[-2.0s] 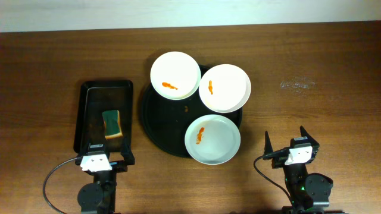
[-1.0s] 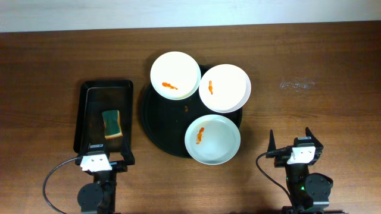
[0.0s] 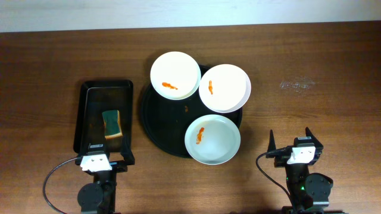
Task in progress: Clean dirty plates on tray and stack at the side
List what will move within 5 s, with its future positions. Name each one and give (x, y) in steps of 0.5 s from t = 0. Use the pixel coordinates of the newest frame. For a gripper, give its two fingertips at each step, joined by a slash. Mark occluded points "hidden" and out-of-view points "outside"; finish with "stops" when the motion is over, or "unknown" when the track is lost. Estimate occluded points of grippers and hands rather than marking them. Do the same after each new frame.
robot's left gripper: (92, 139)/(124, 135) (92, 139)/(124, 135) (92, 139)/(124, 135) (92, 138)/(124, 135) (74, 109)/(114, 110) (100, 109)/(125, 106) (104, 120)/(124, 116) (109, 128)/(119, 125) (99, 122)/(112, 119) (99, 125)/(114, 120) (104, 123)/(109, 122)
robot's right gripper: (273, 131)/(306, 129) (275, 117)/(309, 113) (259, 99)/(274, 97) (245, 102)/(276, 99) (245, 98)/(276, 95) stops

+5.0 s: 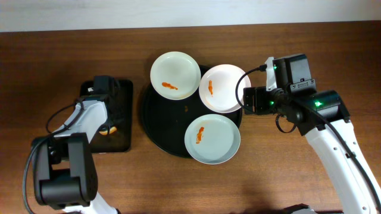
green and yellow sponge: (107, 122) (107, 106) (107, 103) (105, 103) (105, 103) (127, 99) (115, 102) (104, 105) (111, 99) (117, 94) (117, 95)
robot's left gripper: (104, 123)/(109, 122) (99, 108)/(100, 107) (101, 106)/(101, 106) (101, 105)/(101, 105) (101, 105)/(102, 105) (128, 101)/(129, 101) (103, 106)/(103, 106) (104, 106)/(104, 106) (119, 98)/(119, 98) stops
robot's right gripper: (245, 98)/(276, 95) (245, 98)/(276, 95) (245, 98)/(276, 95) (245, 98)/(276, 95) (245, 98)/(276, 95) (245, 98)/(276, 95) (245, 98)/(276, 95) (243, 98)/(274, 95) (262, 113)/(292, 117) (241, 142)/(260, 146) (231, 147)/(243, 150)

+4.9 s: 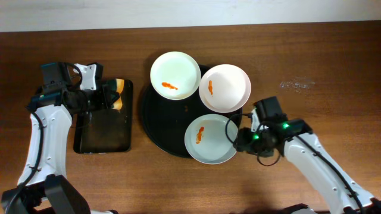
green and yellow sponge: (117, 95) (117, 95) (117, 95) (116, 95) (140, 80) (164, 83) (187, 91) (205, 98) (203, 96) (195, 92) (190, 102)
pale blue plate: (213, 139) (213, 139) (213, 140) (206, 129) (213, 122) (215, 114) (214, 105) (209, 100) (189, 108) (173, 115) (173, 115)
robot's left gripper: (118, 96)/(118, 96) (118, 96)/(118, 96) (118, 96)/(118, 96) (117, 96)/(117, 96) (136, 77)/(136, 77) (193, 87)/(193, 87) (201, 98)/(201, 98) (207, 100)/(207, 100) (212, 100)/(212, 100) (183, 92)/(195, 91) (162, 95)/(173, 94)
robot's right gripper: (234, 145)/(246, 148) (231, 145)/(242, 148) (236, 148)/(238, 149) (233, 140)/(234, 140) (239, 118)/(239, 118) (243, 104)/(244, 104) (236, 101)/(236, 101) (239, 97)/(239, 97) (210, 91)/(210, 91) (211, 94)/(242, 93) (216, 98)/(221, 98)

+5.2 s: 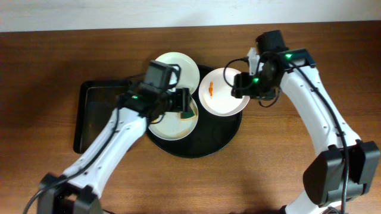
green and yellow sponge: (188, 106) (188, 109) (190, 108) (166, 95) (163, 93) (163, 93) (169, 87) (185, 88) (203, 94) (201, 110) (197, 97)
pale blue plate: (173, 115) (172, 116) (173, 114) (173, 113) (171, 114) (169, 114) (189, 105) (205, 103) (215, 106) (216, 115) (204, 116)
robot's left gripper: (174, 98)/(192, 98) (182, 110)/(193, 110) (188, 108)/(188, 108) (161, 92)/(161, 92) (156, 94)/(156, 94) (156, 93)/(156, 93) (167, 92)/(167, 92) (198, 94)/(198, 94) (204, 91)/(204, 91) (205, 105)/(205, 105) (197, 97)/(197, 97)
robot's right gripper: (233, 94)/(251, 95) (234, 96)/(251, 97) (234, 96)/(251, 97) (195, 104)/(213, 96) (186, 100)/(196, 96) (190, 102)/(191, 101) (218, 85)/(218, 85) (228, 89)/(228, 89) (240, 100)/(241, 100) (240, 98)/(240, 98) (224, 101)/(252, 96)

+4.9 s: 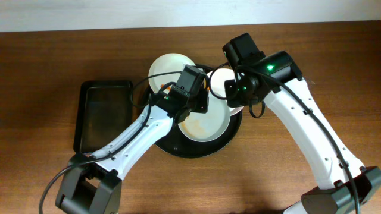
green and yellow sponge: (202, 97) (182, 96) (182, 96) (182, 96) (176, 93) (168, 111) (168, 114) (169, 114) (177, 101) (191, 103) (198, 109)
pale blue plate: (204, 116) (204, 116) (204, 116) (197, 120) (193, 130) (193, 130) (187, 128) (186, 127) (203, 125) (213, 121) (217, 119)
robot's left gripper: (201, 97)/(201, 97) (181, 99)/(181, 99) (181, 100)/(181, 100) (181, 100)/(181, 100) (174, 96)/(174, 96) (168, 114)/(168, 114) (167, 119)/(167, 119) (167, 121)/(167, 121) (174, 107)/(174, 107) (194, 105)/(195, 105) (195, 115)/(195, 115)
robot's right gripper: (238, 97)/(241, 97) (220, 108)/(234, 105) (222, 105)/(232, 103) (222, 112)/(222, 112) (218, 133)/(226, 133) (210, 132)/(224, 133) (200, 135)/(212, 134) (195, 134)/(204, 134) (217, 124)/(218, 124) (242, 120)/(242, 120) (245, 119)/(247, 119)

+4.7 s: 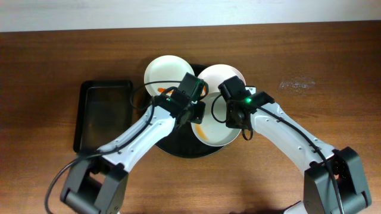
pale blue plate: (216, 119) (218, 119) (220, 118) (219, 118) (218, 118) (219, 127) (219, 137) (215, 139) (210, 139) (207, 139) (204, 137)
robot's right gripper: (243, 120)/(243, 120) (236, 119)/(257, 120) (238, 116)/(253, 118) (234, 122)/(242, 123) (239, 123)/(239, 123) (242, 130)/(258, 133) (236, 132)/(251, 134) (231, 144)/(235, 146) (232, 148)/(238, 151) (224, 147)/(230, 152) (225, 150)/(225, 150)

